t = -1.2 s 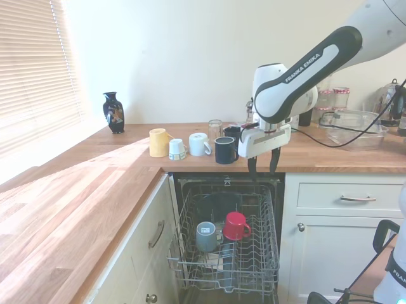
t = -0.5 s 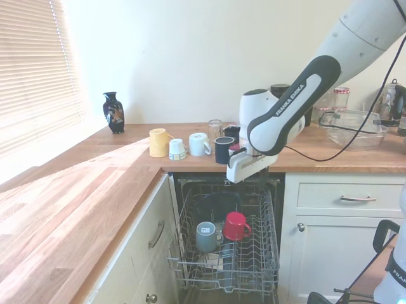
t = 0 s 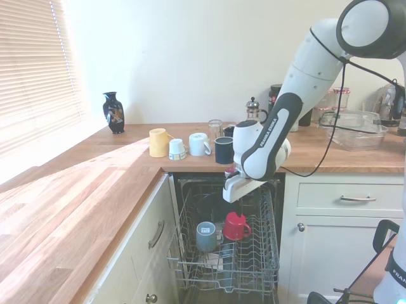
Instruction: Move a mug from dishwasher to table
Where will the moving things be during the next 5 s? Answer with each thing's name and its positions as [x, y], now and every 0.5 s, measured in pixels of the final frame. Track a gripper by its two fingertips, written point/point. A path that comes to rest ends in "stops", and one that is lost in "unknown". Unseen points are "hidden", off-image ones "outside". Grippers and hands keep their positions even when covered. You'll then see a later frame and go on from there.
red mug: [236, 226] [236, 226] [236, 226] [236, 226] [237, 226] [237, 226] [236, 225] [234, 224] [234, 222] [232, 215] [231, 201]
gripper: [255, 205]/[240, 215] [250, 217]/[237, 227] [251, 222]/[239, 233] [248, 222]/[237, 232] [245, 225]/[234, 235] [245, 227]/[234, 237] [245, 231]/[237, 239] [245, 234]/[240, 238] [244, 233]/[243, 234] [242, 225]/[241, 226] [240, 214]/[239, 215]

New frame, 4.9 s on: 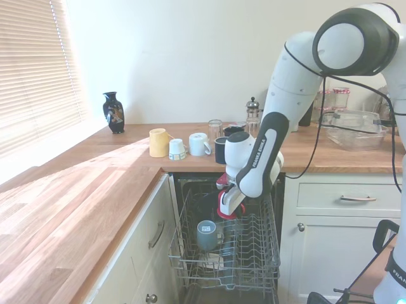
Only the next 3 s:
red mug: [230, 205] [233, 186] [247, 161] [259, 148] [254, 148] [250, 149] [248, 149]
gripper: [240, 215]/[239, 216] [244, 195]/[243, 196] [255, 173]/[254, 174] [268, 161]/[267, 162] [261, 160]/[260, 161] [258, 160]/[257, 160] [256, 160]/[254, 161]

